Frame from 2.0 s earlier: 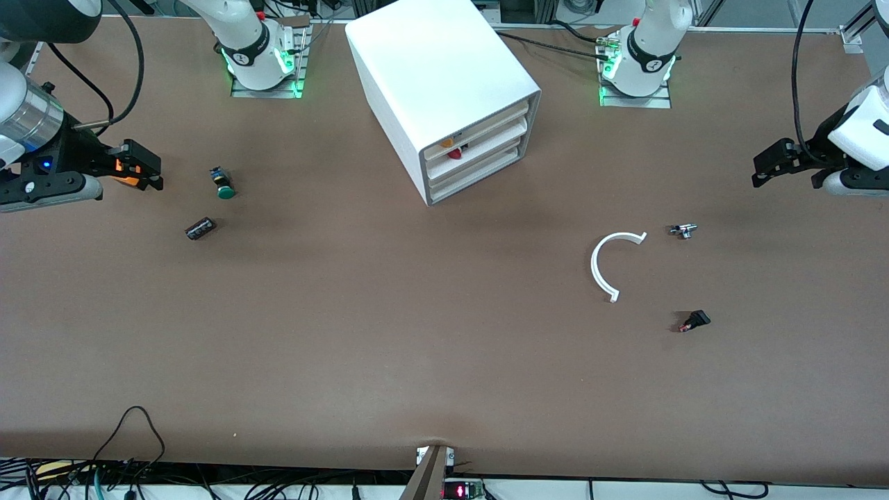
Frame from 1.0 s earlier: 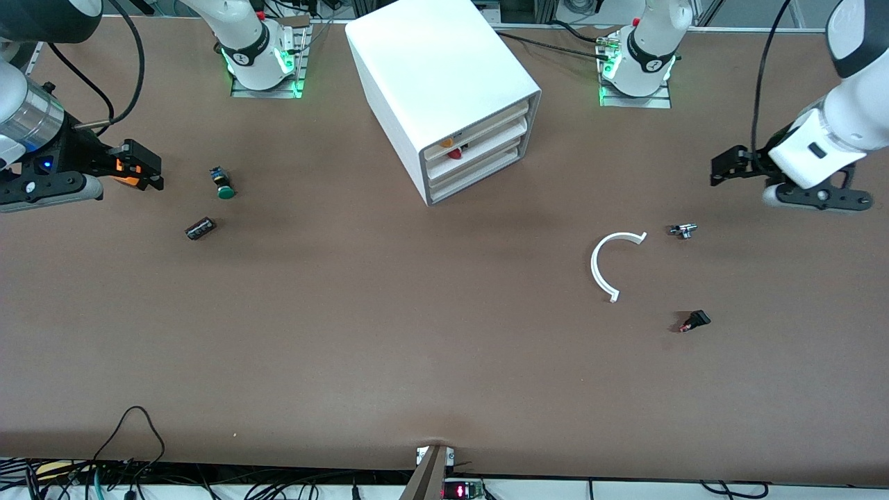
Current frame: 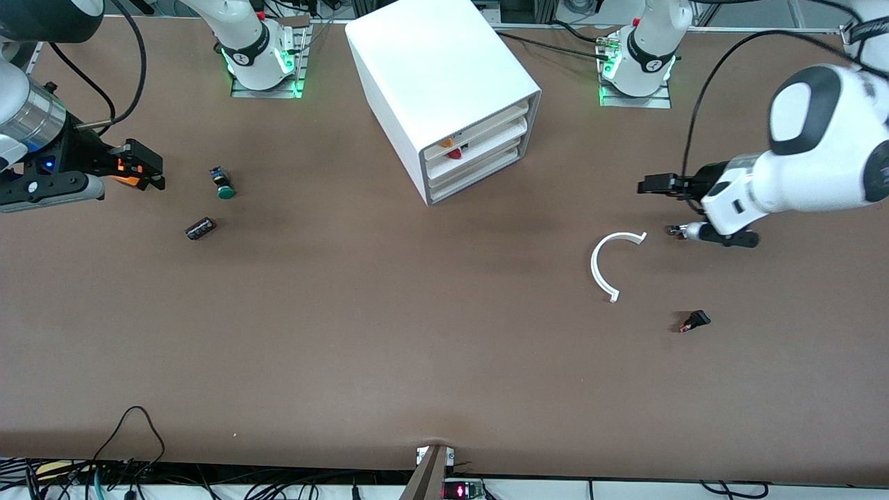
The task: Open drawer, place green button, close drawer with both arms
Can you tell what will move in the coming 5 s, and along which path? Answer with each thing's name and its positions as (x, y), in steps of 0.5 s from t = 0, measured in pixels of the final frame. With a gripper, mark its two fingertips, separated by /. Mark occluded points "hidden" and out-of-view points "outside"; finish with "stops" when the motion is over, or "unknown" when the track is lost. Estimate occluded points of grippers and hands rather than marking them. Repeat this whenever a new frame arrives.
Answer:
white drawer: (458, 150) (458, 150) (458, 150) (458, 150) (458, 150) (458, 150) (458, 150) (458, 150) (460, 151) (466, 158) (476, 170)
robot's left gripper: (641, 188)/(678, 195) (576, 179)/(607, 190) (541, 180)/(562, 194) (520, 177)/(532, 193) (498, 171)/(503, 185) (478, 159)/(479, 170) (461, 151)/(462, 159) (460, 158)/(460, 159) (460, 161)/(460, 162) (469, 178)/(469, 179) (480, 194)/(480, 195)
robot's right gripper: (105, 195)/(160, 185) (105, 195)/(161, 185) (105, 195)/(161, 185) (105, 195)/(161, 185) (105, 195)/(160, 185) (104, 195)/(160, 186) (111, 201)/(166, 191) (130, 221)/(182, 212) (148, 238)/(194, 219) (142, 236)/(187, 217) (146, 234)/(187, 211)

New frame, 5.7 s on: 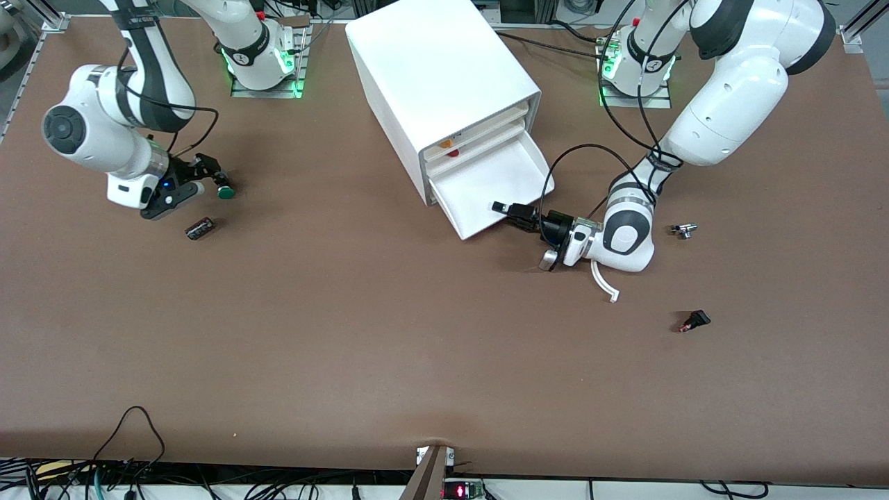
green push button: (222, 182) (222, 182) (222, 182) (221, 184) (219, 196) (241, 218) (315, 228) (410, 228) (473, 223) (492, 212) (488, 205)
robot's left gripper: (492, 207)/(492, 210) (511, 214)/(515, 220) (577, 220)/(591, 228) (654, 219)/(680, 231) (717, 211)/(756, 227) (760, 203)/(809, 220) (785, 192)/(845, 203) (787, 170)/(851, 172) (778, 168)/(840, 169) (763, 172)/(822, 172) (753, 174)/(810, 174)
robot's right gripper: (183, 197)/(215, 179) (203, 186)/(234, 170) (195, 186)/(222, 171) (202, 182)/(222, 172) (205, 185)/(216, 180) (230, 213)/(243, 208) (300, 216)/(315, 212) (410, 214)/(426, 213) (480, 211)/(494, 212) (489, 195)/(503, 197) (482, 188)/(494, 192)

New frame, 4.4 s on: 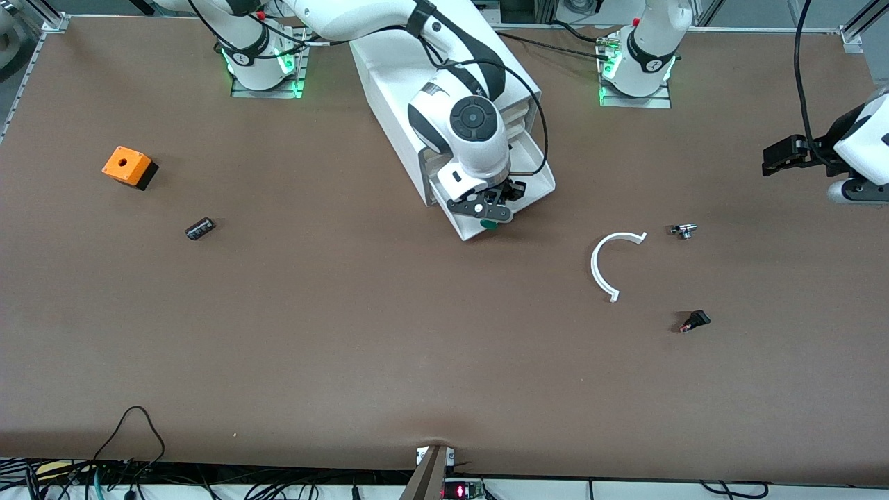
green push button: (493, 214) (488, 205) (483, 202) (483, 201) (482, 201) (482, 201) (482, 201) (482, 201) (479, 198) (462, 179) (454, 167)
white drawer: (489, 185) (489, 185) (489, 185) (489, 185) (489, 185) (489, 185) (489, 185) (489, 185) (486, 181) (469, 162) (460, 152)
robot's left gripper: (765, 171)/(825, 172) (755, 174)/(812, 174) (742, 179)/(796, 174) (700, 203)/(748, 191) (651, 228)/(695, 213) (587, 244)/(624, 227) (552, 249)/(585, 232) (523, 247)/(553, 230) (491, 228)/(521, 211) (471, 209)/(502, 194) (456, 193)/(487, 180)
robot's right gripper: (489, 197)/(502, 199) (483, 188)/(496, 192) (475, 187)/(497, 194) (447, 203)/(487, 214) (308, 245)/(356, 249) (177, 233)/(227, 225) (105, 189)/(159, 174) (82, 183)/(134, 165) (91, 190)/(145, 172) (94, 194)/(148, 177) (84, 193)/(140, 177)

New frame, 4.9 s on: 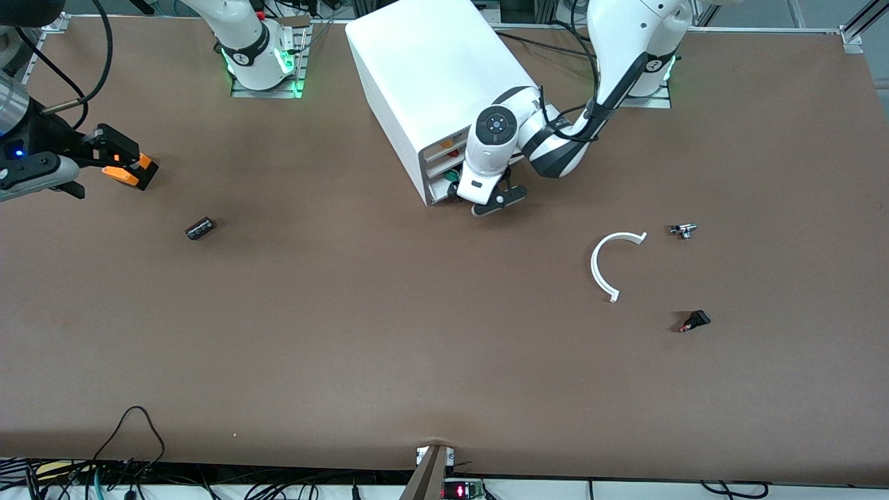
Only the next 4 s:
robot's left gripper: (460, 198)/(492, 185) (453, 190)/(484, 178) (453, 201)/(485, 189) (490, 244)/(527, 232) (571, 260)/(613, 254) (660, 253)/(708, 250) (720, 223)/(773, 219) (759, 189)/(815, 184) (770, 169)/(827, 164)
robot's right gripper: (86, 193)/(141, 177) (90, 197)/(145, 180) (100, 196)/(154, 181) stops

